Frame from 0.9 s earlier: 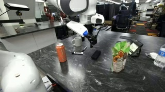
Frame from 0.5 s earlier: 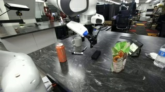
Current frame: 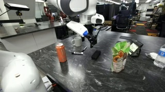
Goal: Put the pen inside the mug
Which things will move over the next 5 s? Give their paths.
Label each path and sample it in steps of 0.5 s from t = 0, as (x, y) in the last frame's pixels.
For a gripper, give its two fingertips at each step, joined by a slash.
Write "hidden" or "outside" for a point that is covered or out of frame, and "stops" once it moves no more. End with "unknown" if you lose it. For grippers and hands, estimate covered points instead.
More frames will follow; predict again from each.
gripper: (92, 47)/(84, 42) (92, 47)/(84, 42) (95, 45)/(86, 40) (94, 47)/(87, 42) (91, 48)/(85, 44) (91, 47)/(84, 45) (90, 48)/(84, 46) (89, 49)/(83, 47) (88, 49)/(84, 48) (86, 48)/(85, 48) (87, 47)/(86, 47)

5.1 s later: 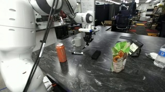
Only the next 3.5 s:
thin pen with black cap: (85, 47) (84, 41) (83, 37) (80, 36) (78, 35) (79, 36) (79, 38) (78, 40)
gripper: (88, 46)/(87, 45) (88, 38)/(87, 38) (85, 34)/(84, 33) (83, 29)/(83, 29) (79, 31)/(78, 31) (80, 32)/(79, 32) (80, 34)/(79, 34) (82, 35)/(78, 35)

